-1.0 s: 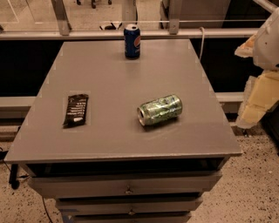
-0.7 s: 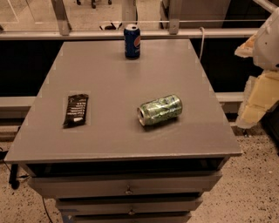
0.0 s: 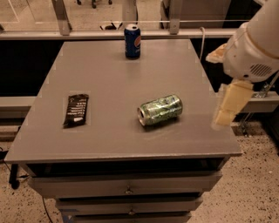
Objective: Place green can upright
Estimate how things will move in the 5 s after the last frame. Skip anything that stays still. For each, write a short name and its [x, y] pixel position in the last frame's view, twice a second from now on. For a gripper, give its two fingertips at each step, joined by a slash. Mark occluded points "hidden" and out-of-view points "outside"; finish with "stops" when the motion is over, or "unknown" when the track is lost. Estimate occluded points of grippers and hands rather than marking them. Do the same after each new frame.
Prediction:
green can: [160, 110] [160, 110] [160, 110] [160, 110] [160, 110] [158, 108] [160, 106] [163, 104] [166, 93] [163, 83] [157, 80]
robot gripper: [215, 128]/[207, 59] [181, 130]/[168, 68] [166, 132]/[148, 74] [161, 133]/[136, 78] [162, 132]/[132, 78] [157, 124]/[137, 89] [156, 119]/[143, 93] [158, 116]/[148, 94] [159, 104]/[151, 83] [156, 90]/[151, 71] [150, 85]/[151, 65]

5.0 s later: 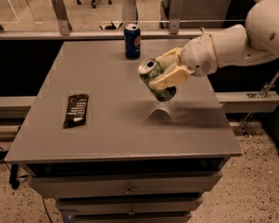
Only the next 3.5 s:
green can: [157, 80] [156, 78] [158, 79] [160, 83] [160, 85] [161, 88] [162, 91] [163, 92]
robot gripper: [150, 85]/[151, 65] [151, 82]/[155, 62] [154, 83]/[159, 64] [156, 86]/[160, 68] [156, 89]/[161, 70] [157, 91]/[162, 73] [165, 104]/[169, 72] [173, 115]/[175, 70]

